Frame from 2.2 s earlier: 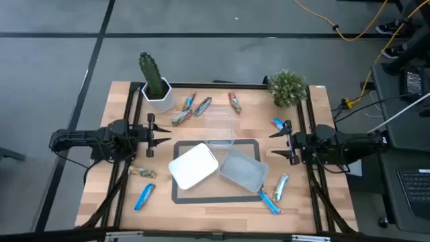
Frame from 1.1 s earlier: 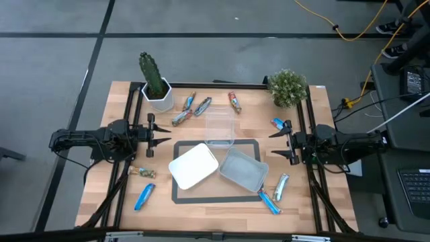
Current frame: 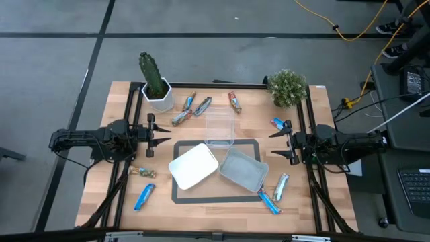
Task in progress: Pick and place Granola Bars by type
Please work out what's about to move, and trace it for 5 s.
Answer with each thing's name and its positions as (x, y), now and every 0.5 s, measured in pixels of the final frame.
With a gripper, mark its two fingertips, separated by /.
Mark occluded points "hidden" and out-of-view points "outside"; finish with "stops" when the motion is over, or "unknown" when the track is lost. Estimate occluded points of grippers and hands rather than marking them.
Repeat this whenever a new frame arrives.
robot's left gripper: (172, 133)/(172, 138) (172, 133)/(172, 138) (172, 133)/(172, 138) (172, 132)/(171, 137) (165, 114)/(164, 117) (158, 103)/(158, 106) (180, 97)/(182, 101) (175, 110)/(181, 117) (180, 113)/(186, 122) (179, 117)/(184, 124) (186, 129)/(187, 129)
robot's right gripper: (271, 151)/(269, 138) (271, 151)/(269, 138) (271, 151)/(269, 138) (270, 149)/(269, 135) (272, 149)/(270, 136) (279, 132)/(278, 120) (278, 115)/(280, 102) (275, 124)/(274, 110) (271, 127)/(271, 114) stops

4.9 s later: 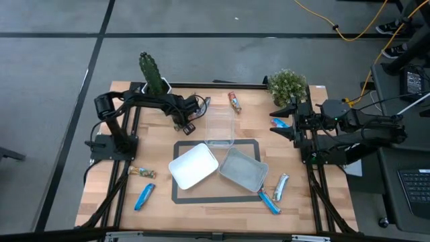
brown and blue granola bar: (184, 120) (202, 116) (203, 135) (203, 146) hidden hidden (192, 173) stops
robot's left gripper: (184, 125)/(184, 126) (204, 120)/(204, 120) (197, 127)/(197, 127) (199, 155)/(199, 155) (188, 164)/(188, 165) (185, 164)/(189, 172) (148, 166)/(152, 175) (137, 169)/(141, 177) (143, 171)/(145, 178) (145, 174)/(145, 175) (156, 161)/(157, 162)
robot's right gripper: (270, 128)/(270, 115) (269, 126)/(270, 113) (269, 126)/(270, 112) (268, 125)/(269, 112) (266, 128)/(268, 114) (267, 130)/(268, 117) (267, 131)/(268, 117) (265, 132)/(267, 119) (262, 136)/(263, 123) (261, 140)/(261, 127) (261, 140)/(261, 127)

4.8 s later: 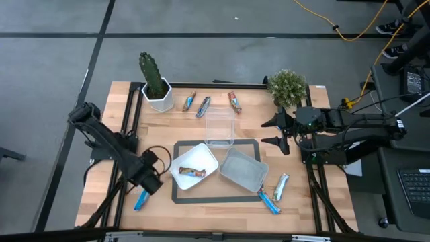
gold and green granola bar: hidden hidden (195, 115) (222, 103) (228, 113) (222, 125) (221, 128) stops
robot's left gripper: (139, 169)/(139, 170) (176, 143)/(176, 144) (207, 109)/(207, 110) (222, 108)/(223, 108) (220, 124)/(221, 125) (214, 121)/(217, 126) (199, 138)/(202, 145) (148, 178)/(153, 184) (139, 200)/(148, 206) (141, 198)/(150, 203) (146, 202)/(146, 202)

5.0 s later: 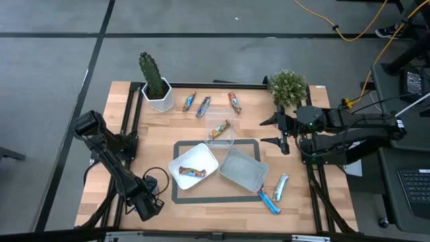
bright blue granola bar: hidden (163, 165) (202, 127) (231, 114) (239, 114) (240, 114) (247, 113) (277, 120) (264, 147) hidden hidden
robot's left gripper: (146, 202)/(146, 202) (166, 167)/(167, 168) (193, 128)/(193, 129) (239, 116)/(239, 116) (243, 118)/(243, 119) (242, 118)/(242, 119) (230, 122)/(232, 130) (212, 123)/(215, 133) (212, 117)/(216, 126) (212, 117)/(215, 127) (210, 125)/(213, 136)
robot's right gripper: (261, 139)/(260, 126) (259, 138)/(258, 125) (257, 131)/(256, 117) (245, 121)/(243, 104) (236, 119)/(235, 105) (239, 114)/(239, 113) (243, 113)/(243, 112) (280, 120)/(280, 119) (259, 154)/(259, 154) (242, 163)/(242, 162) (240, 166)/(240, 166)

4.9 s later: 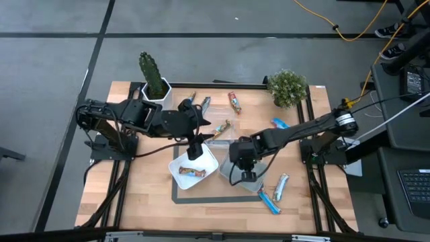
blue and pink granola bar: (282, 126) (282, 126) hidden hidden (282, 126) (282, 126) (282, 126) (277, 132) (271, 128) (271, 117) (247, 117)
robot's left gripper: (211, 125)/(214, 135) (209, 125)/(212, 135) (209, 125)/(212, 135) (209, 121)/(212, 131) (208, 114)/(212, 124) (208, 113)/(212, 123) (208, 114)/(212, 123) (208, 114)/(212, 123) (208, 116)/(212, 126) (208, 126)/(211, 136) (212, 127)/(214, 138)
robot's right gripper: (239, 166)/(239, 166) (241, 168)/(241, 163) (263, 135)/(268, 126) (281, 115)/(289, 108) (281, 130)/(288, 124) (277, 126)/(285, 121) (274, 129)/(283, 124) (274, 132)/(275, 131) (266, 133)/(266, 133) (273, 113)/(273, 113) (228, 125)/(228, 124)

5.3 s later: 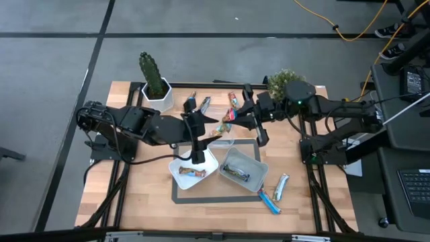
blue and pink granola bar: (228, 119) (228, 119) (224, 122) (218, 128) (213, 133) (212, 136) (235, 140) (239, 149) hidden hidden (204, 166)
robot's left gripper: (219, 123)/(221, 136) (229, 116)/(232, 133) (232, 117)/(233, 122) (232, 120)/(232, 120) (217, 127)/(217, 127) (214, 136)/(215, 137) (235, 142)/(235, 142) (234, 154)/(234, 154) (200, 166)/(200, 166) (195, 162)/(196, 167) (192, 147)/(195, 155)
robot's right gripper: (226, 121)/(226, 120) (224, 118)/(224, 117) (225, 122)/(225, 121) (231, 132)/(228, 125) (271, 129)/(270, 115) (267, 132)/(270, 121) (267, 124)/(272, 114) (264, 124)/(269, 115) (262, 123)/(267, 113) (263, 125)/(268, 116) (280, 154)/(286, 148)

